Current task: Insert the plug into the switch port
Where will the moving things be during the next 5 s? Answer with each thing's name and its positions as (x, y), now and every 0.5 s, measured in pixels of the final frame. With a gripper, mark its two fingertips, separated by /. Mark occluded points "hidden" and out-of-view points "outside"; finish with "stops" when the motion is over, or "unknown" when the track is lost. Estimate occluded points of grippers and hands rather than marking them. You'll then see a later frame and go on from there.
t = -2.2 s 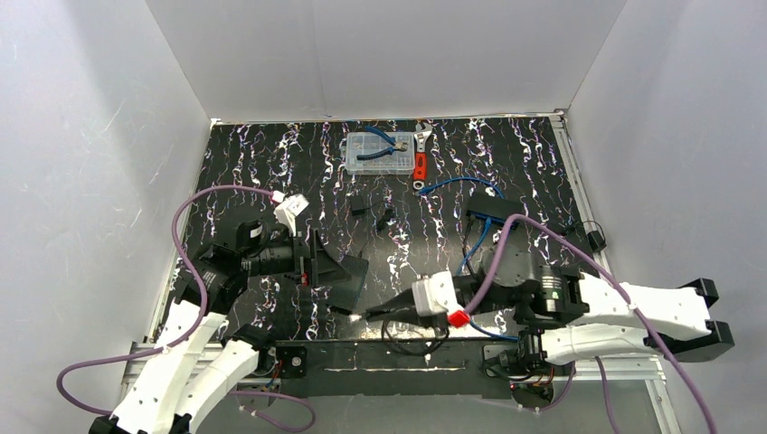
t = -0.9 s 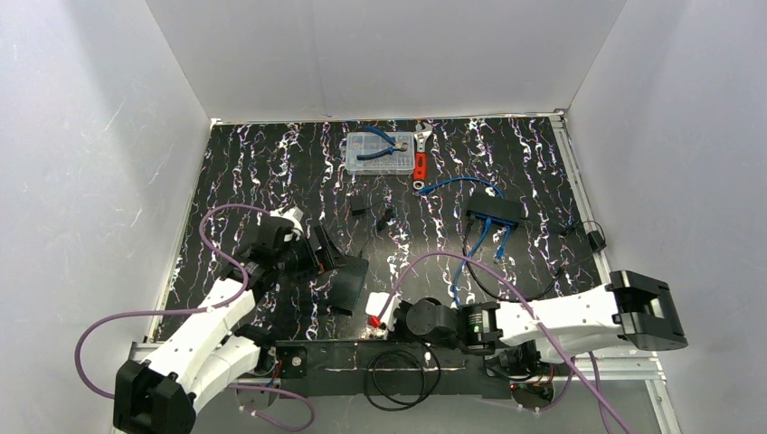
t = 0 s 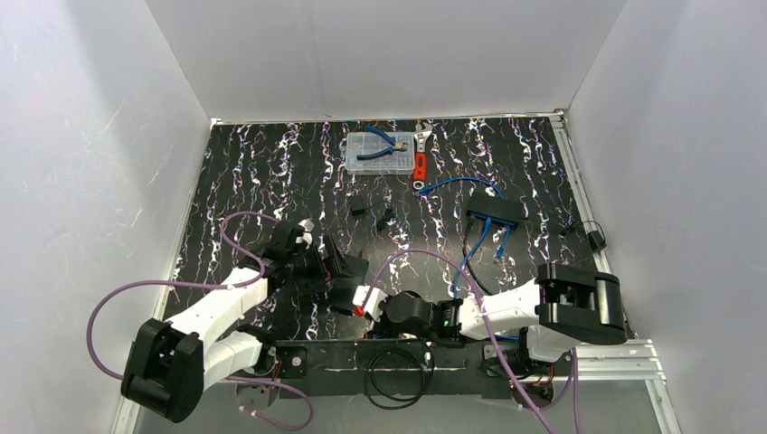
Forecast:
robot's left gripper: (331, 286)/(354, 275) (334, 295)/(354, 285) (333, 298)/(352, 289) (333, 299)/(351, 290) (333, 299)/(351, 291) (333, 299)/(348, 292) (336, 295)/(341, 293) (337, 290)/(341, 288) (338, 288)/(342, 287) (342, 303)/(350, 300) (334, 295)/(353, 290)

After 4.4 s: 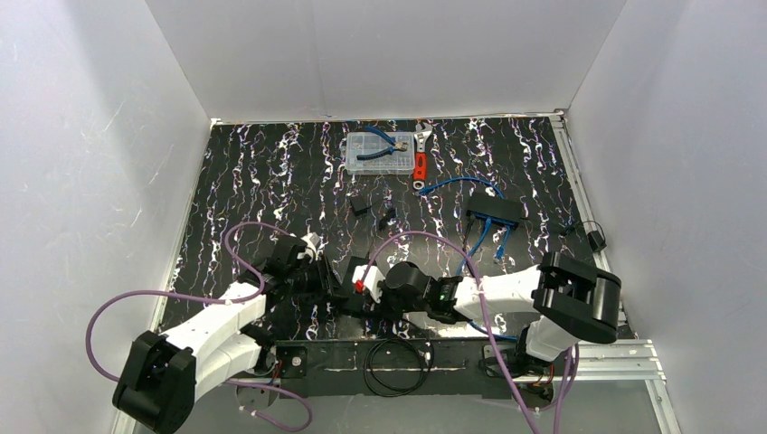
robot's left gripper: (342, 298)/(348, 296) (338, 298)/(354, 293) (325, 289)/(350, 284) (319, 275)/(348, 273) (314, 270)/(343, 273) stops
robot's right gripper: (369, 309)/(369, 309) (373, 320)/(373, 318) (386, 324)/(389, 315) (413, 263)/(434, 248) (470, 238)/(495, 239) (443, 205)/(468, 202) (424, 200)/(443, 185) (438, 204)/(446, 185) (431, 191)/(433, 172) (431, 201)/(432, 182) (428, 196)/(428, 188)

